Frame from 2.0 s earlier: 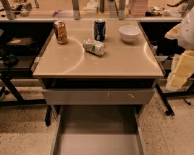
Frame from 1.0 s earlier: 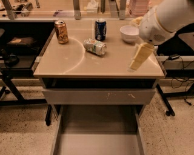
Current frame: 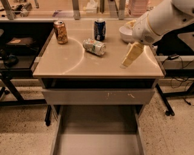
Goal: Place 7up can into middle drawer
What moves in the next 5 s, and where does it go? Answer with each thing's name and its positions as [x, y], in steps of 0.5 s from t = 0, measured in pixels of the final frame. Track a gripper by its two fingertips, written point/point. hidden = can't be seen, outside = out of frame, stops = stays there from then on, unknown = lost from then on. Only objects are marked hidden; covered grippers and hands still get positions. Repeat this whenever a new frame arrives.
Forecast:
silver-green 7up can: [94, 47] [94, 47] [94, 47] [94, 47] [94, 47] [94, 47] [93, 48] [93, 48] [92, 48] [97, 52] [105, 58]
white gripper with yellow fingers: [122, 67]/[125, 25] [110, 63]/[115, 24] [100, 58]/[106, 23] [95, 58]/[101, 29] [92, 58]/[98, 33] [91, 58]/[96, 37] [89, 55]/[94, 41] [90, 53]/[93, 41] [90, 51]/[93, 41] [94, 56]/[98, 45] [102, 64]/[106, 51]

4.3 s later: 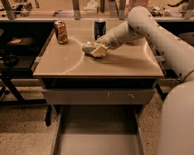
silver-green 7up can: [94, 50] [102, 56] [109, 63] [115, 68] [120, 71] [122, 76] [122, 92] [121, 106] [118, 111] [115, 116] [113, 121]
white gripper with yellow fingers: [91, 54]/[95, 43] [100, 62]/[103, 49] [106, 69]/[110, 55] [112, 76]/[116, 60] [118, 79]/[122, 63] [120, 84]/[123, 67] [121, 99]/[122, 83] [121, 113]/[121, 98] [117, 118]/[118, 103] [114, 122]/[116, 108] [112, 127]/[114, 114]

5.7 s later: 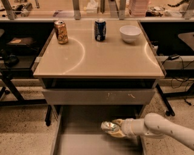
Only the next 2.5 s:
silver-green 7up can: [110, 127] [109, 126] [108, 127] [107, 129] stops
white gripper with yellow fingers: [109, 133]/[112, 122] [107, 132]/[110, 121] [107, 132]/[109, 121] [106, 134]/[108, 123] [105, 135]/[108, 123] [106, 138]/[109, 124]

